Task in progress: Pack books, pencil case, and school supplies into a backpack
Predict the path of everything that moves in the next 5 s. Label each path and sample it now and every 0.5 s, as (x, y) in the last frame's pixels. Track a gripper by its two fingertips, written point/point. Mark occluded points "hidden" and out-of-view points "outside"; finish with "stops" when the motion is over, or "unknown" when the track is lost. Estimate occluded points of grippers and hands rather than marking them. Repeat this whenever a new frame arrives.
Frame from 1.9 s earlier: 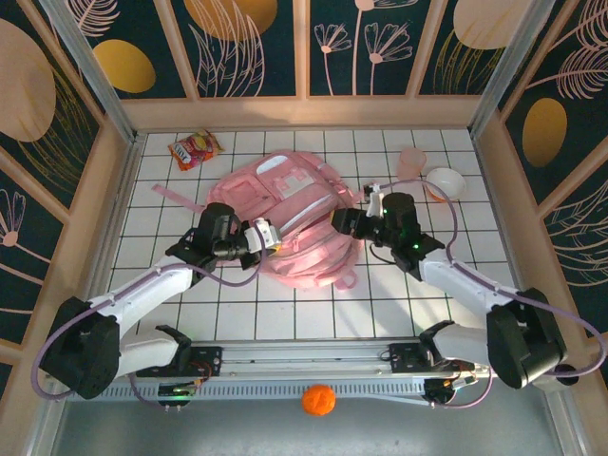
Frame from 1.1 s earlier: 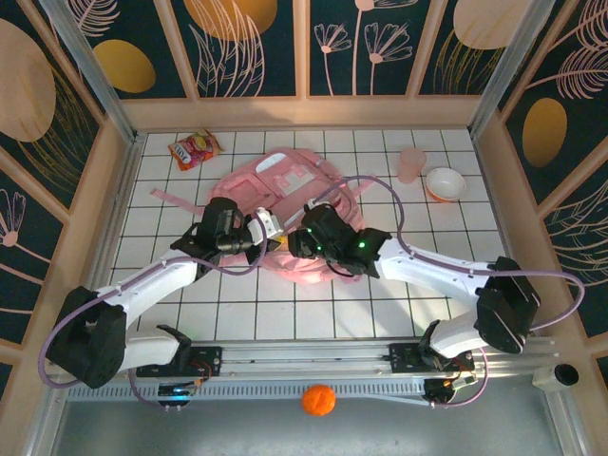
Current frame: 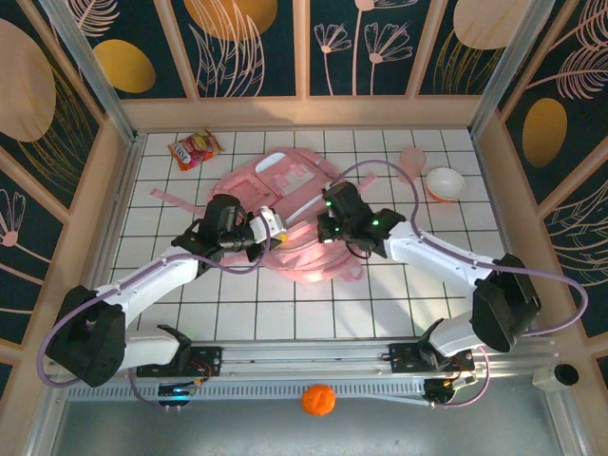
pink backpack: (288, 212) (287, 212) (286, 212) (289, 215) (298, 220) (302, 220) (302, 220) (302, 220) (301, 220) (294, 217) (287, 215)
robot's left gripper: (284, 234)/(284, 234) (262, 217)/(276, 233) (235, 232)/(255, 227) (244, 228)/(244, 228) (249, 214)/(249, 214) (248, 188)/(255, 185) (236, 225)/(241, 215) (253, 249)/(258, 238) (261, 241)/(261, 240) (244, 232)/(244, 231) (260, 240)/(268, 225)
robot's right gripper: (323, 223)/(323, 223) (318, 236)/(318, 236) (309, 241)/(310, 241) (302, 249)/(302, 249) (276, 256)/(276, 256) (265, 249)/(265, 249) (265, 249)/(265, 249) (264, 250)/(264, 250) (265, 251)/(265, 251) (293, 241)/(293, 241) (295, 241)/(296, 241)

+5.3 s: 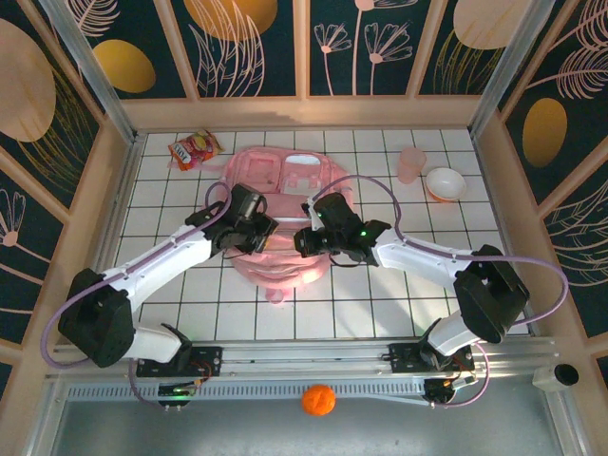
robot's left gripper: (269, 239)/(275, 230) (254, 236)/(254, 235) (258, 211)/(269, 200) (279, 196)/(290, 213) (310, 205)/(313, 226) (307, 224)/(307, 224) (304, 228)/(304, 228) (300, 226)/(302, 249) (212, 166)/(249, 179) (167, 205)/(203, 197) (161, 225)/(195, 218)
robot's right gripper: (295, 242)/(295, 242) (325, 224)/(325, 224) (325, 228)/(325, 228) (324, 229)/(324, 229) (322, 228)/(322, 228) (329, 226)/(329, 226) (335, 215)/(335, 215) (336, 200)/(344, 200) (378, 176)/(410, 178) (412, 193)/(445, 198) (401, 219)/(433, 219)

